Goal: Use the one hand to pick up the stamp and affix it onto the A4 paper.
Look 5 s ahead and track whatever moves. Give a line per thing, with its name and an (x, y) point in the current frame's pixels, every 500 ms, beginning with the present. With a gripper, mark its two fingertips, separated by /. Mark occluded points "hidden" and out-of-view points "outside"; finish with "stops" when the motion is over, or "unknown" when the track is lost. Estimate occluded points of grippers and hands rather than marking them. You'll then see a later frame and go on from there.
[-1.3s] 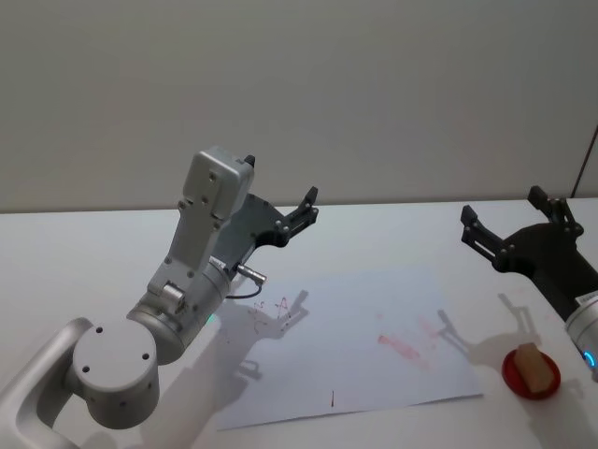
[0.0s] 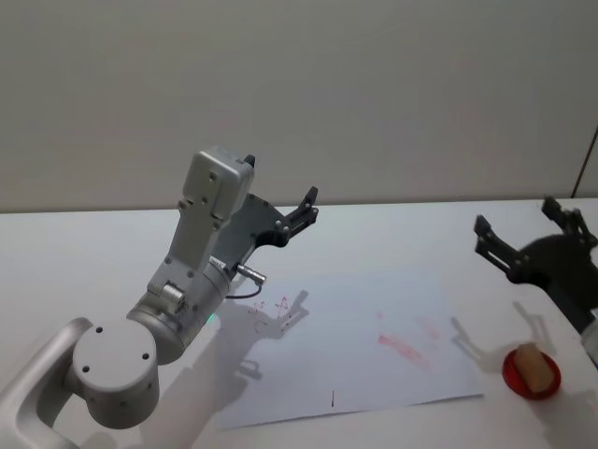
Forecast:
wooden stamp: (534, 368) (534, 368) (534, 368) (534, 368) (534, 368) (534, 367) (531, 359) (502, 328) (465, 299) (418, 309) (393, 321)
robot's right gripper: (480, 226)/(544, 207) (536, 297)/outside (531, 332)/(593, 312) (518, 368)/(578, 348) (510, 379)/(569, 357) (514, 375)/(552, 361) (526, 372)/(540, 367) (513, 347)/(526, 341) (458, 307)/(470, 299) (404, 315)/(414, 307) (384, 333)/(394, 326)

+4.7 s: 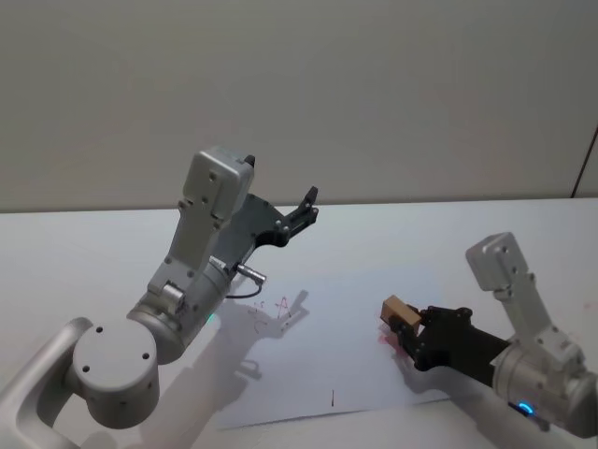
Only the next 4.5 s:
wooden stamp: (401, 316) (388, 324) (387, 324) (414, 261) (459, 275) (509, 307) (558, 340) (554, 355) (545, 364) (548, 364)
robot's right gripper: (394, 324)/(404, 316) (382, 334)/(391, 326) (381, 332)/(391, 324) (401, 266)/(412, 260) (486, 266)/(499, 261) (564, 331)/(579, 328) (563, 350)/(577, 346) (544, 358)/(558, 354) (525, 362)/(558, 350) (512, 367)/(569, 347)

